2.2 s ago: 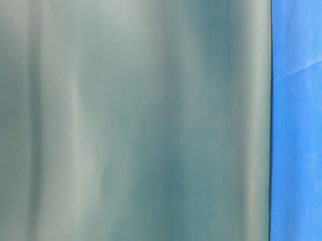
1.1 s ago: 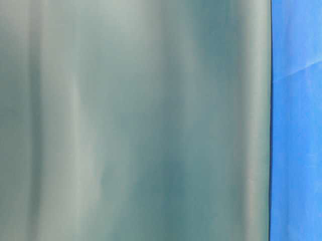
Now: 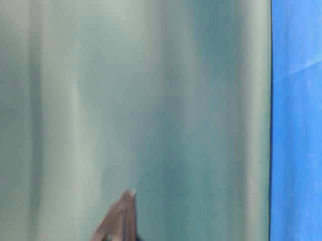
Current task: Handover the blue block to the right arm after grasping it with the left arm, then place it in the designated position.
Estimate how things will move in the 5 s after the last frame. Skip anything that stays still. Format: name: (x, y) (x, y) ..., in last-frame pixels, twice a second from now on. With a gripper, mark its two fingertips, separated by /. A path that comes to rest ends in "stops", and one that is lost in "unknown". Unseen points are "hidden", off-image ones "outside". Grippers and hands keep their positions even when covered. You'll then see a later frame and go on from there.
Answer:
robot's left gripper: (114, 195)/(98, 215) (119, 98)/(107, 91) (113, 78)/(100, 65) (169, 69)/(166, 54) (205, 64)/(213, 48) (206, 68)/(214, 52) (206, 68)/(214, 52) (206, 68)/(214, 52) (219, 66)/(230, 48) (275, 75)/(302, 57) outside

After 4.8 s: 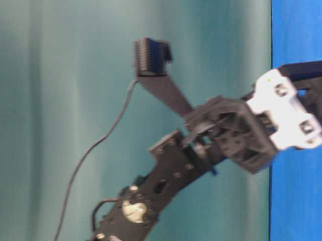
blue block: hidden hidden hidden hidden hidden (177, 87) (176, 87) (175, 87) (174, 87) (169, 85) (141, 92)
robot's left gripper: (315, 74)/outside outside outside outside (262, 88)/(274, 80) (186, 92)/(186, 86) (174, 90)/(173, 84) (174, 90)/(173, 84) (174, 90)/(173, 84) (173, 88)/(171, 82) (144, 87)/(137, 82)

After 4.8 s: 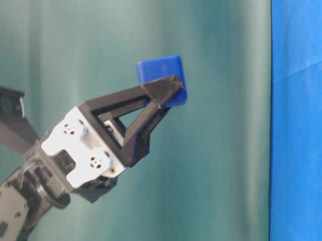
blue block: (162, 82) (113, 106) (96, 118) (93, 119) stops
robot's left gripper: (163, 85)/(160, 78) (113, 104)/(101, 102) (97, 119)/(83, 119) stops

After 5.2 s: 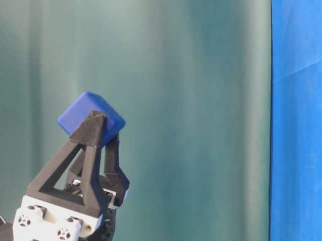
blue block: (92, 120) (92, 120) (91, 120) (85, 121) (81, 120) (80, 119) (73, 114) (64, 64) (64, 47) (73, 44) (77, 41)
robot's left gripper: (96, 119)/(81, 120) (96, 119)/(80, 120) (96, 119)/(81, 120) (92, 120)/(76, 121) (91, 120)/(75, 121) (91, 121)/(75, 122) (96, 123)/(66, 128) (86, 149)/(53, 162) (87, 154)/(54, 168) stops
robot's right gripper: outside (85, 11)/(15, 30) (78, 78)/(5, 93) (80, 119)/(6, 132) (64, 116)/(26, 124) (65, 116)/(27, 124) (59, 112)/(21, 120) (53, 55)/(14, 65) (53, 41)/(14, 52) (47, 38)/(22, 53) (33, 38)/(37, 55)

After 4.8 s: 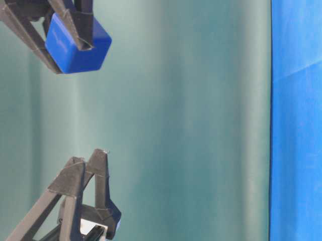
blue block: (78, 43) (75, 39) (74, 34) (76, 34) (78, 33) (81, 33) (122, 15) (145, 2) (147, 2) (165, 6) (256, 33)
robot's right gripper: (44, 37)/(35, 54) (24, 38)/(43, 52) (25, 37)/(47, 49) (26, 37)/(48, 49) (26, 37)/(48, 49) (33, 38)/(54, 49) (87, 26)/(104, 34) (110, 16)/(124, 22) (112, 16)/(127, 22) (133, 24)/(144, 29) (217, 66)/(218, 68)

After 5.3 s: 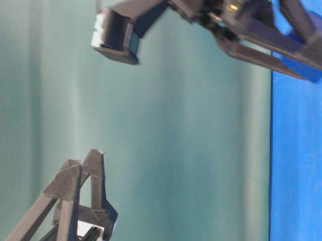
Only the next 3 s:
robot's right gripper: (274, 90)/(271, 91) outside outside outside outside (302, 126)/(292, 119) (183, 84)/(193, 83)

